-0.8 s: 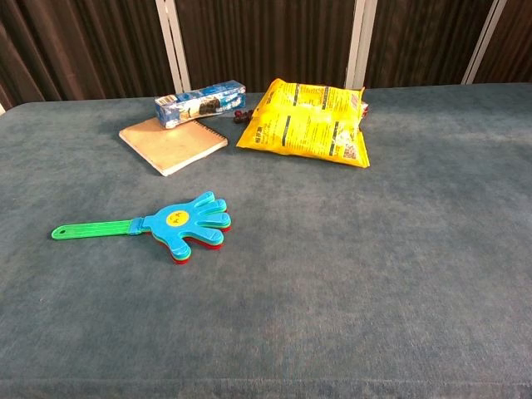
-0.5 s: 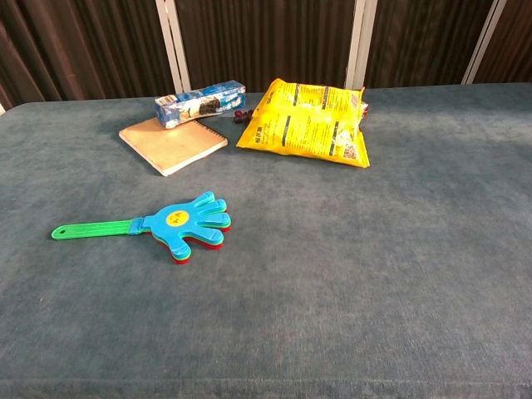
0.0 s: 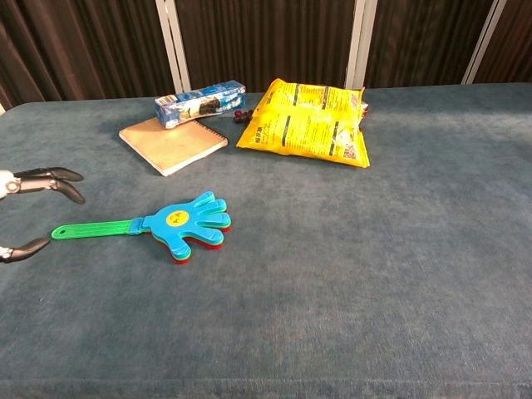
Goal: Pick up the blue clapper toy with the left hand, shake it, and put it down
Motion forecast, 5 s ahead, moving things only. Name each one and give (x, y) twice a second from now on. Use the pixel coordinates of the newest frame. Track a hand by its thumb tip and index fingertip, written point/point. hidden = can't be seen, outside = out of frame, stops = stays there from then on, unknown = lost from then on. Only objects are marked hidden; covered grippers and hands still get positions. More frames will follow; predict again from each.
blue hand-shaped clapper toy: (162, 225) (162, 225) (162, 225) (162, 225) (162, 217) (134, 139) (115, 80) (129, 115) (100, 140) (36, 85) (143, 182)
left robot hand: (49, 240)/(84, 202) (98, 229)/(123, 199) (124, 234)/(144, 210) (138, 234)/(149, 217) (137, 225)/(148, 209) (108, 165)/(116, 155) (86, 121)/(92, 115) (95, 149)/(105, 135) (78, 155)/(87, 130) (36, 112)/(38, 78) (109, 193)/(122, 175)

